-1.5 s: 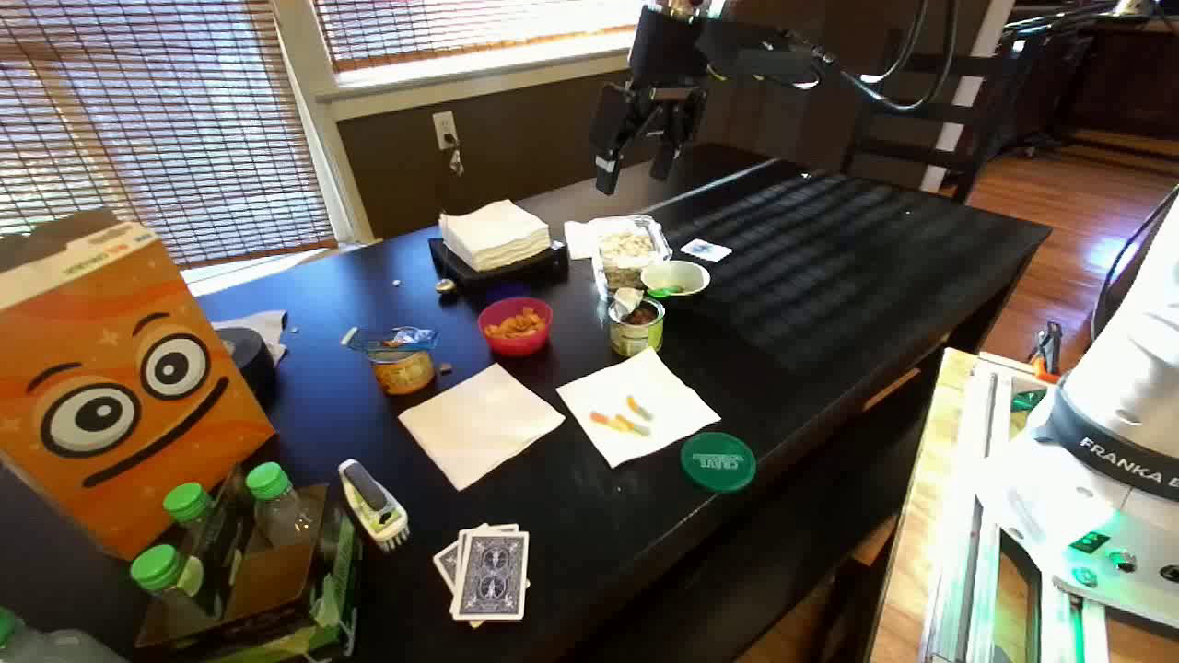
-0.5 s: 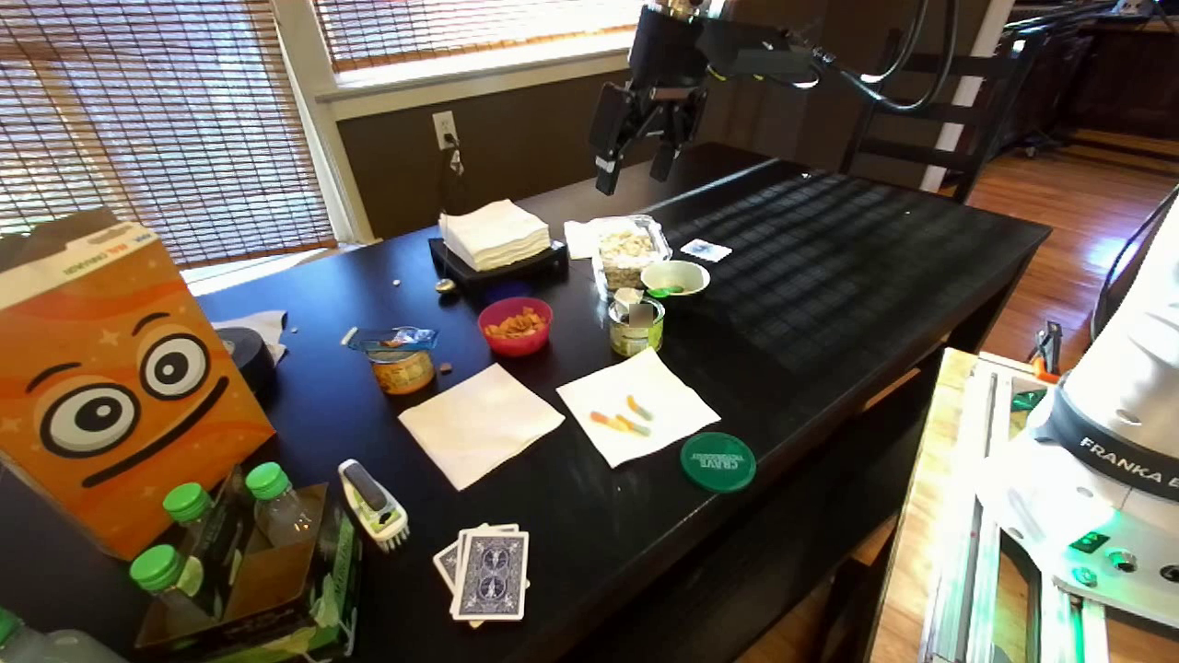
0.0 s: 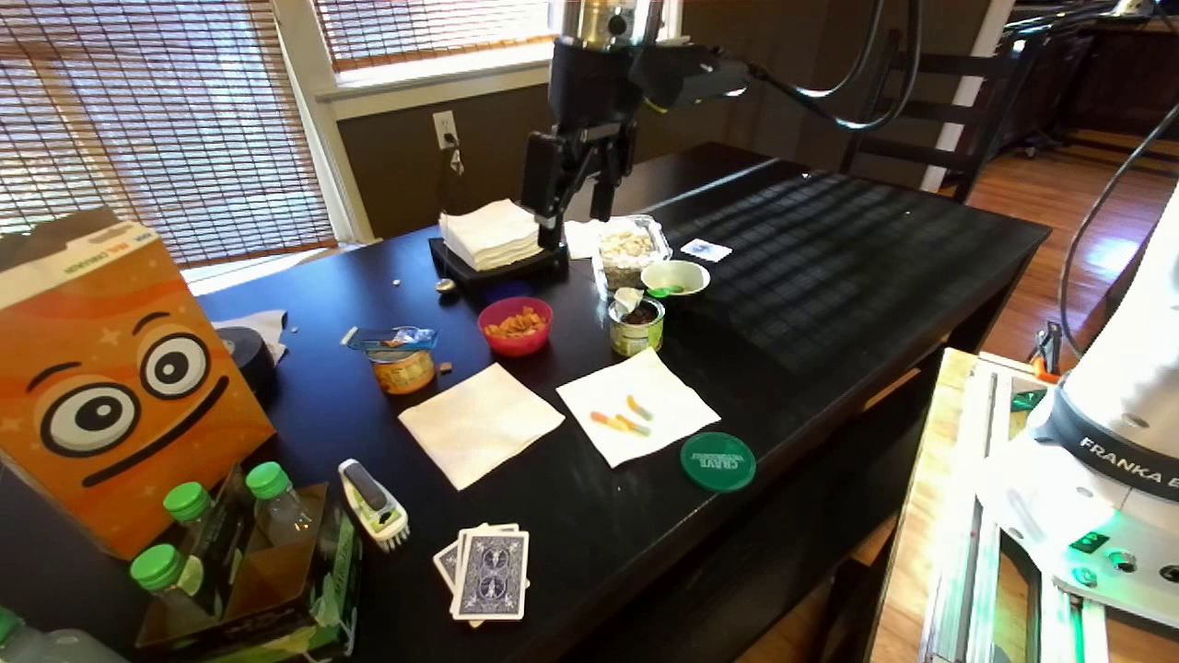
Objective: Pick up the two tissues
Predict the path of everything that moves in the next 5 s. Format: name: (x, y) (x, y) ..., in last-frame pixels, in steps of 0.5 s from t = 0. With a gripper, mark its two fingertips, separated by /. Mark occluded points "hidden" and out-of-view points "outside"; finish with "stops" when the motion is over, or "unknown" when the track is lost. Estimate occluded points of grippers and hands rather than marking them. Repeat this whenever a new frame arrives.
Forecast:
white paper tissue: (481, 424) (481, 424) (481, 424) (481, 424) (481, 424) (481, 424) (481, 425) (474, 425) (478, 411) (501, 408) (531, 410)
gripper: (595, 219)/(548, 246) (532, 280)/(493, 324) (511, 306)/(473, 352) (513, 334)/(474, 380) (498, 375)/(461, 420) (495, 388)/(460, 432) (494, 396)/(460, 440) (485, 402)/(459, 435) (478, 403)/(470, 413) (496, 381)/(495, 382) (524, 386)/(524, 387)

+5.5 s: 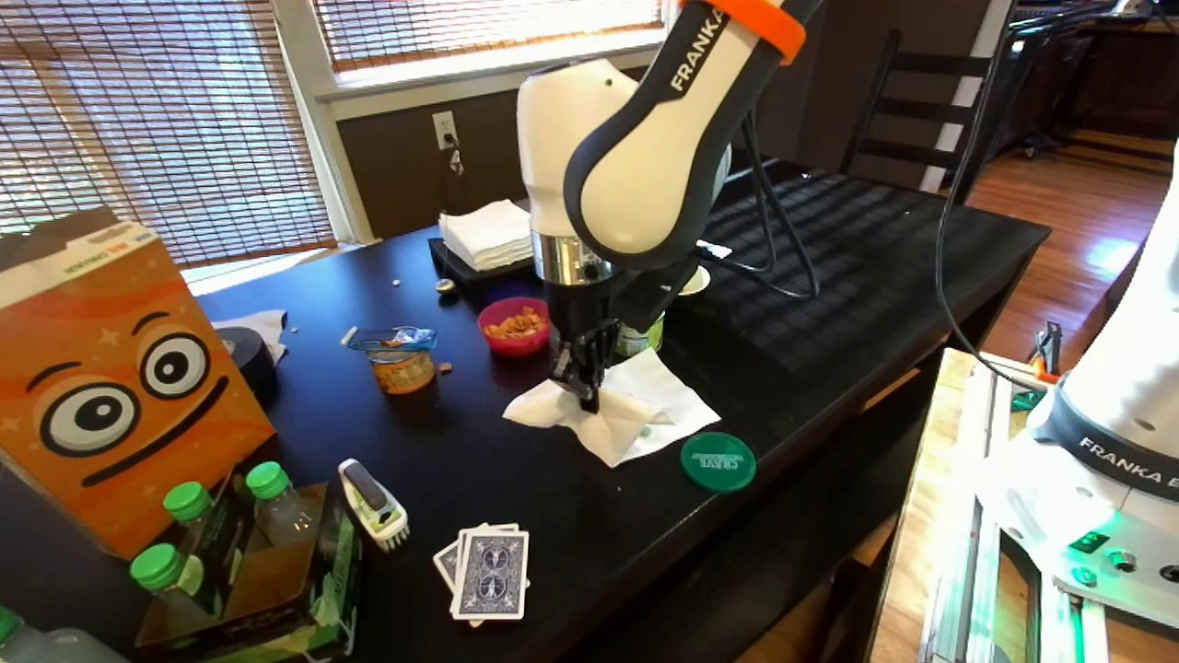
white paper tissue: (586, 414) (612, 407) (612, 414) (608, 421) (607, 427) (607, 429) (610, 428) (615, 425) stops
gripper: (591, 405)/(591, 406) (615, 397)/(614, 398) (619, 386)/(607, 399) (629, 391)/(607, 416) (631, 393)/(603, 426) (633, 388)/(600, 427) (632, 389)/(600, 428) (626, 403)/(610, 423) (627, 410)/(615, 425) (630, 405)/(607, 434) (621, 413)/(607, 430)

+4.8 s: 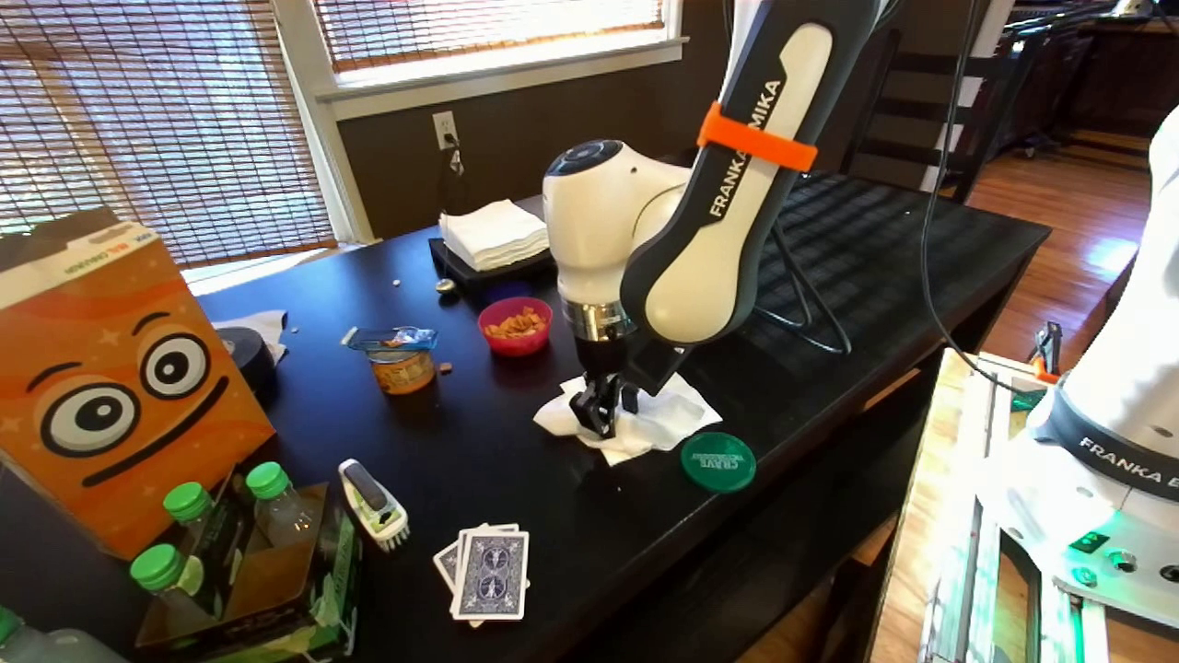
white paper tissue: (610, 418) (612, 416) (605, 400) (598, 382) (586, 365) (567, 357) (537, 383) (506, 410) (488, 425) stops
gripper: (628, 408)/(607, 435) (615, 420)/(612, 424) (612, 417)/(609, 420) (602, 382)/(600, 385) (603, 350)/(600, 354) (564, 340)/(561, 343) (489, 350)/(486, 354) (464, 371)/(455, 385) (453, 378)/(451, 381) (467, 374)/(450, 404) (485, 379)/(458, 428)

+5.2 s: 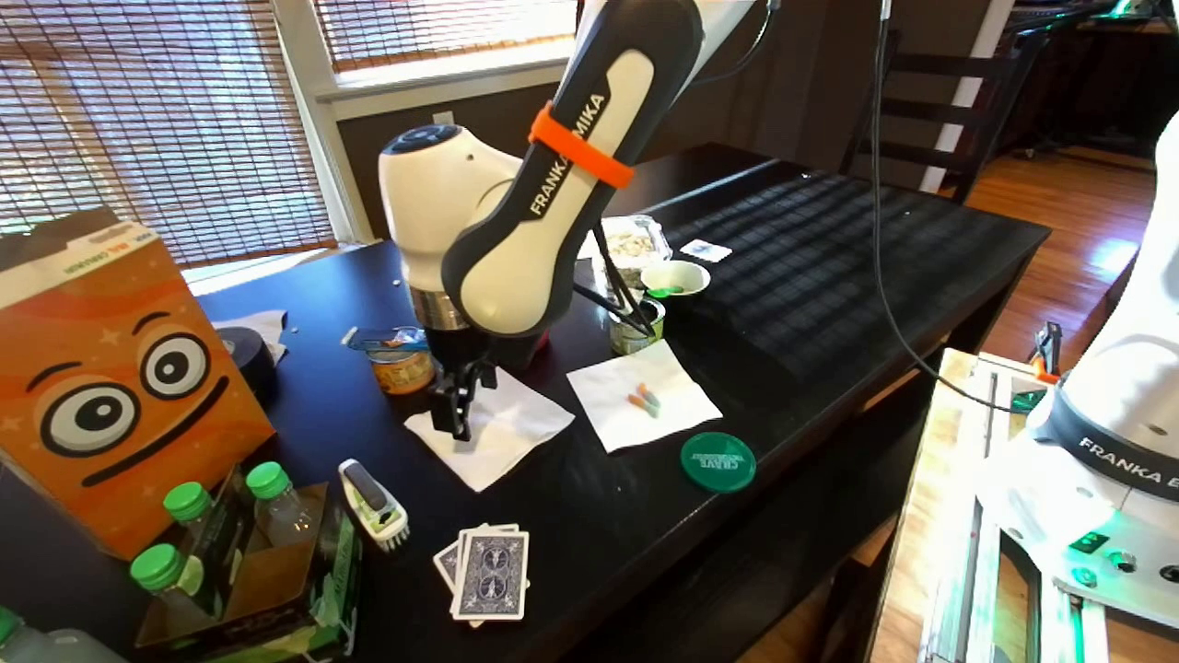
white paper tissue: (488, 425) (488, 425) (491, 423) (487, 416) (479, 408) (471, 399) (456, 376) (436, 350) (430, 319) (416, 285) (439, 298)
gripper: (487, 386)/(462, 434) (483, 404)/(468, 433) (477, 420)/(476, 423) (474, 419)/(474, 420) (457, 388)/(457, 388) (449, 346)/(448, 346) (426, 296)/(426, 296) (405, 261)/(405, 261) (403, 235)/(402, 235) (381, 184)/(381, 184) (406, 213)/(405, 213)

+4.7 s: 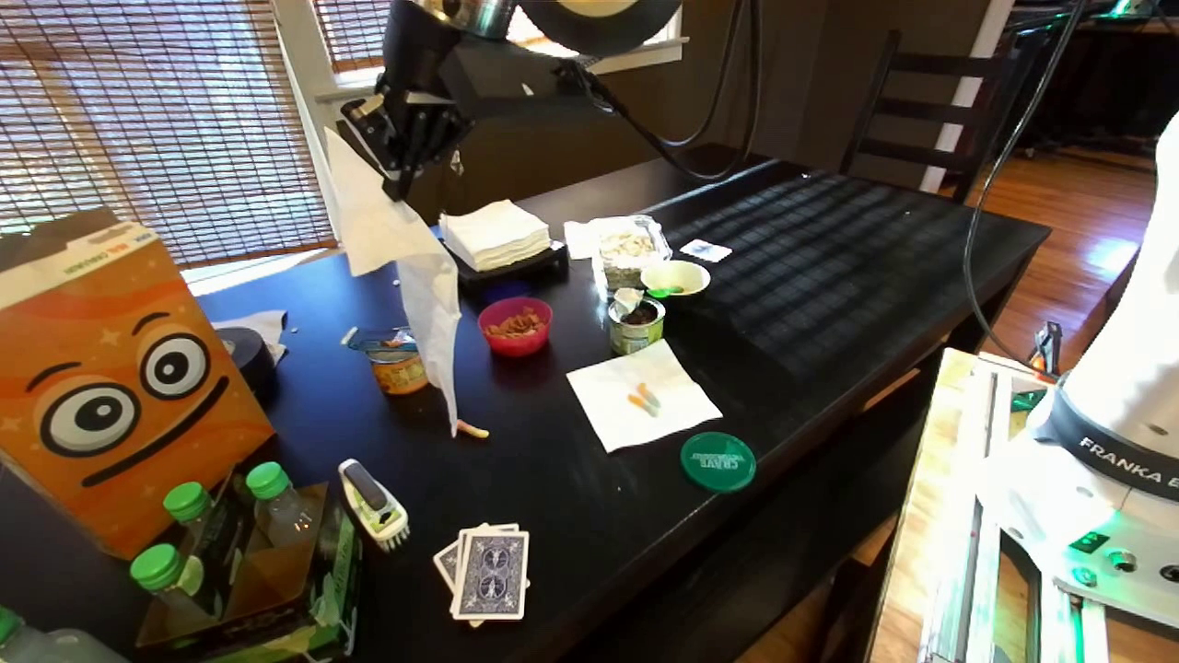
white paper tissue: (409, 269) (464, 324) (521, 378) (570, 425) (582, 453) (589, 473) (586, 476) (585, 480) (591, 488) (597, 496) (599, 497)
gripper: (392, 192)/(392, 192) (430, 236)/(429, 236) (510, 284)/(509, 284) (564, 325)/(564, 326) (582, 369)/(582, 369) (574, 395)/(573, 395) (563, 398)/(563, 398) (562, 401)/(561, 401) (570, 385)/(547, 407) (545, 346)/(504, 391) (486, 342)/(445, 387)

